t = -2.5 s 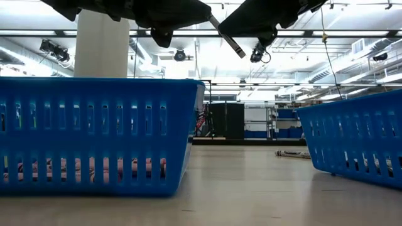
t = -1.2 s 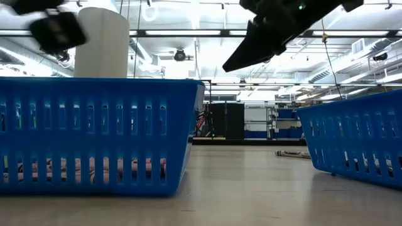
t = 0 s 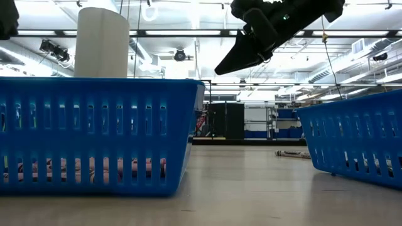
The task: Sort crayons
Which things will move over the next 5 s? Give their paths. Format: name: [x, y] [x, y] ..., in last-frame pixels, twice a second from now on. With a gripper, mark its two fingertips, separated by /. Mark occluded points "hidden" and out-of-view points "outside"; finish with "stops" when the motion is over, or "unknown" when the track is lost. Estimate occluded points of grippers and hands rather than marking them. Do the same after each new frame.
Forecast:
gray marker: [296, 154] [296, 154] [296, 154] [296, 154] [294, 154] [293, 154] [268, 111] [243, 67] [219, 23] [217, 19] [216, 14]
robot's left gripper: outside outside [8, 64]/outside [80, 64]/[59, 46] [134, 73]/[125, 64] [148, 72]/[142, 64] [150, 81]/[145, 74] [166, 76]/[164, 71] [193, 72]/[193, 68] [215, 39]/[216, 33] [221, 19]/[222, 10]
robot's right gripper: [217, 72]/[218, 72] [223, 80]/[224, 81] [254, 104]/[255, 105] [279, 127]/[281, 128] [288, 146]/[289, 146] [290, 159]/[292, 158] [290, 157]/[290, 157] [252, 106]/[252, 106] [212, 19]/[212, 20] outside outside

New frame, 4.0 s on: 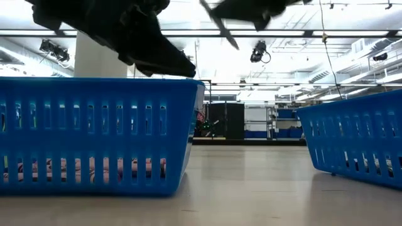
gray marker: [219, 23] [217, 19] [216, 14] [215, 9] hidden hidden hidden hidden hidden hidden hidden
robot's left gripper: [193, 72]/[193, 68] [215, 39]/[216, 33] [221, 19]/[222, 10] [223, 12]/[223, 10] [188, 38]/[188, 35] outside outside outside outside outside [110, 37]/[109, 31]
robot's right gripper: [212, 19]/[212, 20] outside outside outside [208, 11]/[208, 17] [204, 23]/[205, 28] [192, 11]/[192, 16] [190, 11]/[190, 16] [225, 11]/[225, 15] [277, 9]/[276, 13] [300, 21]/[300, 25]

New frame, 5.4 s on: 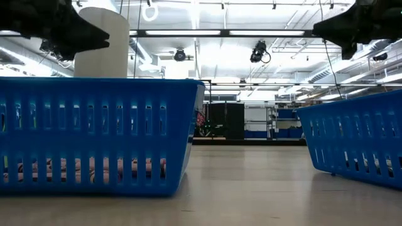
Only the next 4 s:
robot's left gripper: [109, 43]/[109, 36] [110, 52]/[109, 46] [110, 49]/[108, 41] stops
robot's right gripper: [313, 28]/[312, 32] [309, 46]/[309, 50] [312, 44]/[313, 47] stops

